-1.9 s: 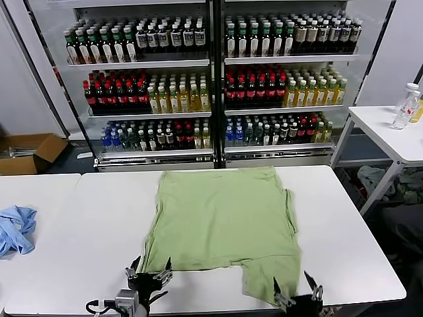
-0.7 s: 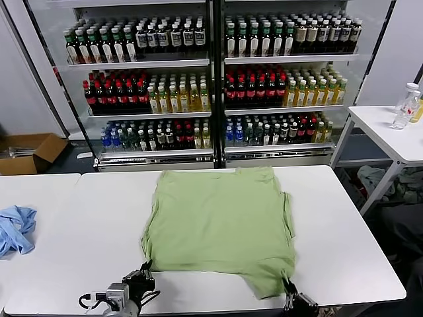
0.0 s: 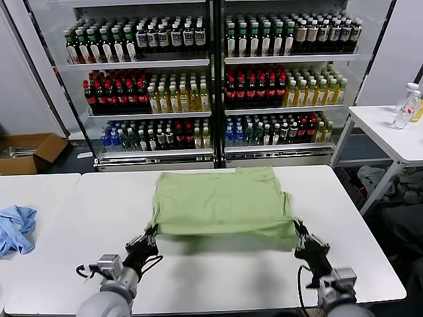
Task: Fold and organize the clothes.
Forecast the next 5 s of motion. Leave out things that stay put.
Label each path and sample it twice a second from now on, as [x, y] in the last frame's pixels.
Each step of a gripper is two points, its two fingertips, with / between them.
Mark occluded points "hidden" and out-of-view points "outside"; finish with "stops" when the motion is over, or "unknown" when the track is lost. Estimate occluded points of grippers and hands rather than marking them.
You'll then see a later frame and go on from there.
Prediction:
light green polo shirt: [223, 205] [223, 205] [222, 205] [221, 204] [221, 204] [226, 209] [225, 220] [225, 231] [225, 235] stops
robot's left gripper: [156, 223]/[157, 223] [160, 212]/[162, 212] [145, 216]/[162, 215] [145, 224]/[163, 224] [154, 224]/[158, 224] [155, 230]/[156, 230] [151, 255]/[153, 255] [127, 238]/[146, 238] [137, 210]/[162, 211] [148, 198]/[170, 199] [151, 200]/[164, 201]
robot's right gripper: [292, 211]/[290, 211] [279, 199]/[275, 200] [299, 209]/[279, 213] [296, 225]/[278, 227] [289, 231]/[286, 232] [299, 235]/[297, 235] [307, 254]/[303, 255] [316, 226]/[295, 230] [293, 193]/[269, 195] [277, 183]/[257, 183] [267, 187]/[257, 187]

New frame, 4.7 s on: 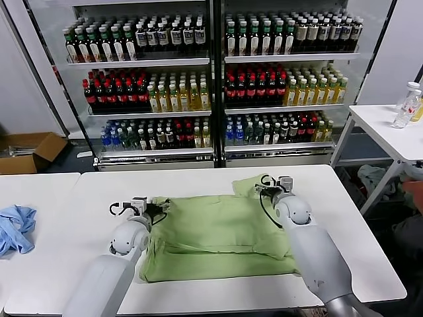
light green polo shirt: [225, 235] [225, 235] [225, 235] [226, 237] [225, 247] [224, 250] [221, 249] [213, 246] [204, 242] [196, 239] [196, 240]
robot's left gripper: [146, 198]/[167, 199] [155, 203]/[163, 204] [158, 201]/[159, 201] [156, 204]/[157, 204] [155, 225]/[158, 225] [146, 235]/[165, 237] [139, 243]/[158, 244] [132, 233]/[136, 233] [106, 205]/[107, 205] [175, 210]/[176, 210] [210, 215]/[215, 214]
robot's right gripper: [274, 185]/[256, 185] [264, 188]/[258, 188] [266, 180]/[264, 180] [277, 186]/[275, 186] [286, 215]/[284, 215] [298, 232]/[280, 232] [306, 239]/[280, 239] [311, 240]/[285, 239] [312, 239]/[285, 238] [316, 240]/[289, 240] [316, 239]/[289, 238]

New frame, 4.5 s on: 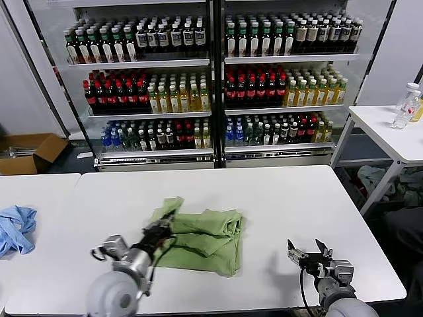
light green polo shirt: [196, 239] [196, 240] [197, 241] [197, 241] [199, 241] [201, 241] [152, 234] [118, 227] [162, 225] [198, 227] [200, 228]
robot's left gripper: [175, 210]/[176, 210] [210, 215]/[215, 214] [189, 216]/[209, 214] [146, 228]/[168, 224] [164, 228]/[173, 227] [169, 228]/[170, 227] [128, 216]/[129, 215] [96, 192]/[97, 191] [198, 202]/[199, 201] [233, 201]/[243, 202] [177, 204]/[202, 204]
robot's right gripper: [316, 240]/[289, 240] [316, 239]/[289, 238] [312, 237]/[286, 236] [313, 236]/[287, 235] [317, 238]/[290, 236] [318, 237]/[291, 236] [317, 235]/[290, 234] [314, 234]/[287, 232] [321, 234]/[294, 231] [315, 226]/[288, 225] [267, 217]/[243, 217]

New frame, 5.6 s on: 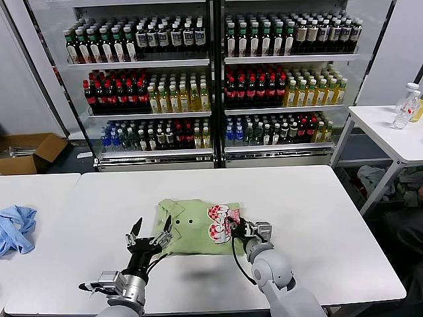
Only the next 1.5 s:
light green polo shirt: [199, 228] [224, 218] [234, 215] [234, 215]
robot's right gripper: [239, 218]/[228, 218] [257, 204]/[255, 204] [281, 194]/[268, 196] [308, 204]/[280, 207]

